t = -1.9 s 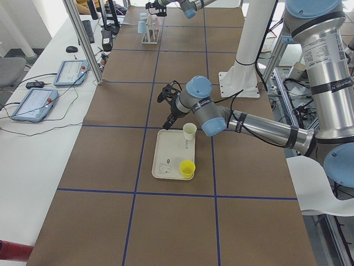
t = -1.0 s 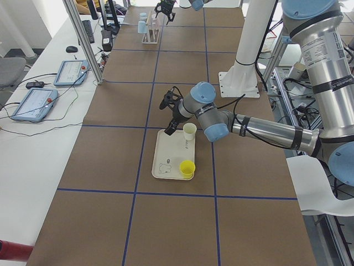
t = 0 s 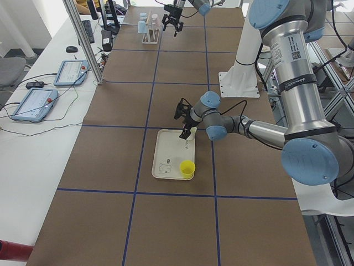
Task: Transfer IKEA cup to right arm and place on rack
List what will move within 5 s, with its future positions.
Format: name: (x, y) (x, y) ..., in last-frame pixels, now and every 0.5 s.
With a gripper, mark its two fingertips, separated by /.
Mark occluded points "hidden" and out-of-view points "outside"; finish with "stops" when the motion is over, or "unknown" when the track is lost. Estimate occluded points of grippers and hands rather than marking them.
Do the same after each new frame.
cream cup: (190, 131) (189, 131) (187, 127) (185, 115) (184, 92) (184, 72) (184, 54) (185, 53) stops
robot's left gripper: (181, 137)/(184, 124) (185, 137)/(187, 127) (186, 133)/(186, 132) (183, 127)/(183, 126) (182, 101)/(182, 100) (181, 68)/(181, 67) (182, 57)/(182, 57) (183, 57)/(183, 57) (186, 59)/(186, 59) stops
robot's right gripper: (174, 39)/(163, 35) (174, 40)/(164, 35) (174, 40)/(164, 35) (175, 41)/(164, 36) (178, 47)/(167, 44) (181, 56)/(170, 54) (188, 61)/(176, 58) (193, 62)/(180, 59) stops

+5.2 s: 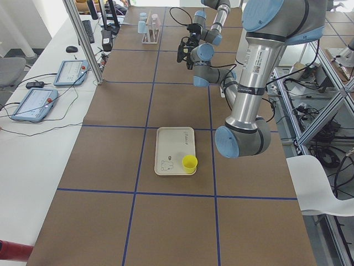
cream cup: (188, 53) (185, 53) (183, 54) (172, 41) (161, 28) (157, 18) (155, 9) (154, 5) (153, 9) (153, 12) (153, 15)
robot's left gripper: (187, 60)/(187, 59) (186, 63)/(187, 53) (180, 75)/(183, 61) (172, 95)/(178, 84) (162, 112)/(172, 103) (161, 118)/(172, 108) stops
robot's right gripper: (193, 61)/(183, 59) (192, 61)/(183, 59) (184, 61)/(176, 59) (170, 55)/(162, 51) (163, 36)/(155, 31) (158, 13)/(150, 9) (157, 3)/(150, 1) (154, 8)/(148, 7) (153, 12)/(147, 10) (155, 14)/(149, 13) (156, 17)/(150, 16)

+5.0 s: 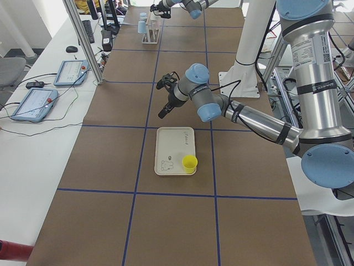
cream cup: (153, 15) (154, 17) (154, 19) (155, 20) stops
robot's left gripper: (160, 117)/(171, 106) (160, 117)/(171, 106) (160, 118)/(171, 107) (160, 118)/(171, 108) (159, 131)/(170, 121) (164, 154)/(175, 141) (173, 177)/(182, 162) (177, 180)/(185, 165) (180, 176)/(187, 161) (180, 174)/(186, 163) (183, 166)/(183, 166)
robot's right gripper: (156, 17)/(150, 16) (156, 18)/(150, 17) (157, 19)/(150, 19) (156, 19)/(148, 18) (156, 24)/(148, 20) (161, 34)/(152, 26) (168, 41)/(159, 35) (171, 44)/(161, 39) stops

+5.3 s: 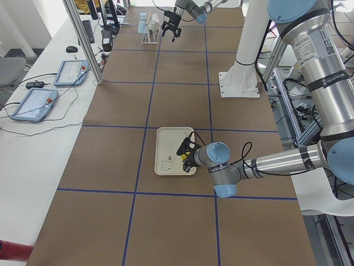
yellow cup: (188, 157) (188, 130) (188, 103) (184, 77) (183, 69) (182, 61) (183, 55) stops
robot's left gripper: (184, 161)/(184, 161) (184, 143)/(185, 143) (183, 108)/(183, 107) (181, 82)/(181, 82) (180, 68)/(180, 67) (179, 62)/(179, 61) (182, 62)/(182, 61) stops
robot's right gripper: (171, 45)/(162, 40) (173, 47)/(164, 42) (180, 54)/(169, 50) (187, 64)/(175, 61) (192, 67)/(179, 65) (192, 67)/(180, 65) (193, 66)/(180, 64) (193, 65)/(181, 63) stops

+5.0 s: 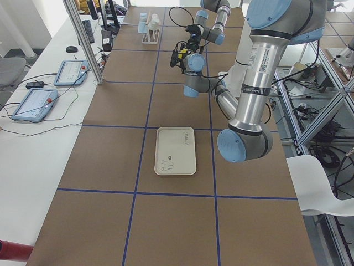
yellow cup: (184, 55) (181, 55) (178, 55) (173, 46) (167, 33) (160, 19) (157, 17) (155, 16) stops
robot's left gripper: (184, 63)/(184, 62) (184, 64)/(185, 59) (179, 70)/(183, 56) (173, 84)/(178, 70) (166, 106)/(175, 94) (165, 113)/(175, 101) stops
robot's right gripper: (193, 63)/(182, 61) (192, 63)/(183, 62) (189, 64)/(180, 62) (175, 60)/(168, 56) (164, 41)/(157, 37) (162, 21)/(155, 19) (162, 13)/(155, 12) (159, 15)/(152, 14) (157, 18)/(150, 17) stops

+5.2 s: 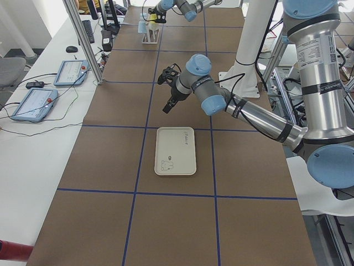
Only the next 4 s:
yellow cup: (153, 17) (154, 19) (154, 22) (155, 27) stops
robot's left gripper: (165, 111)/(175, 99) (165, 111)/(175, 99) (165, 111)/(175, 99) (165, 111)/(175, 99) (165, 111)/(175, 99) (165, 111)/(175, 99) (163, 119)/(174, 108) (159, 152)/(170, 139) (170, 194)/(177, 176)
robot's right gripper: (157, 19)/(150, 18) (157, 20)/(150, 19) (158, 22)/(151, 22) (160, 23)/(150, 23) (156, 22)/(146, 21) (154, 14)/(144, 10) (163, 6)/outside (177, 7)/(175, 2) (180, 8)/(179, 4)

